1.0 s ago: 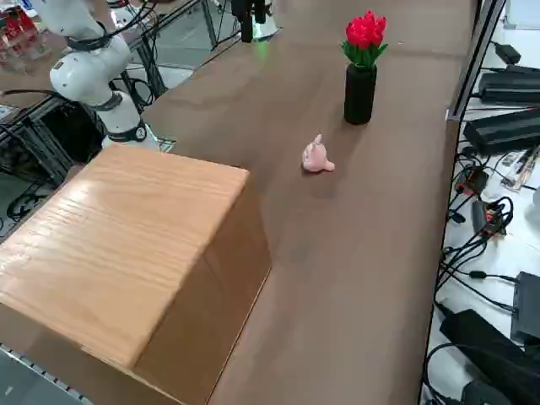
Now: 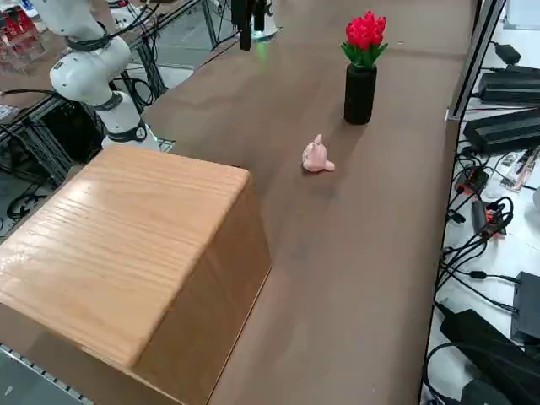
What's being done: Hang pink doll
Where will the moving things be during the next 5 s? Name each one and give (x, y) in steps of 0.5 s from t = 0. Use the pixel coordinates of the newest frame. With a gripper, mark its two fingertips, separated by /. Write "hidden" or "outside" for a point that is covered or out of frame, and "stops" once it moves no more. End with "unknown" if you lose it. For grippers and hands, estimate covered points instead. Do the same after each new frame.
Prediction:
gripper: (245, 49)/(259, 31) (238, 62)/(256, 45) (253, 69)/(279, 59) (281, 90)/(312, 87) (300, 113)/(328, 117) (303, 134)/(328, 139) (302, 139)/(327, 143) (305, 144)/(327, 147) (310, 149)/(324, 151) (316, 153)/(317, 154) (319, 142)/(320, 142)

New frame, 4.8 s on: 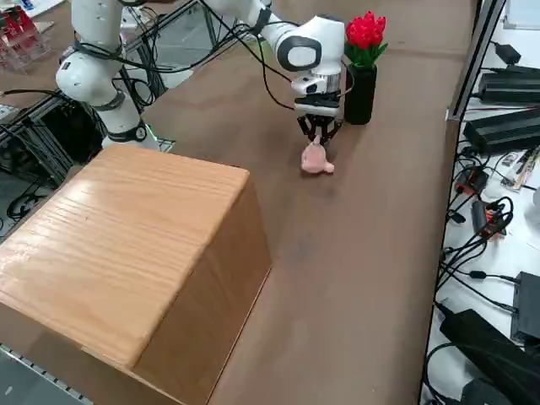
pink plush doll: (316, 159) (298, 154) (281, 150) (267, 158) (257, 167) (257, 165) (256, 168) (256, 175) (258, 186) (259, 189) (259, 191)
gripper: (317, 152)/(318, 152) (319, 127)/(321, 127) (289, 133)/(290, 133) (271, 149)/(273, 150) (262, 154)/(264, 154) (263, 152)/(264, 152) (261, 154)/(263, 154) (260, 158)/(261, 159) (254, 158)/(270, 161) (241, 127)/(282, 124) (247, 102)/(284, 86)

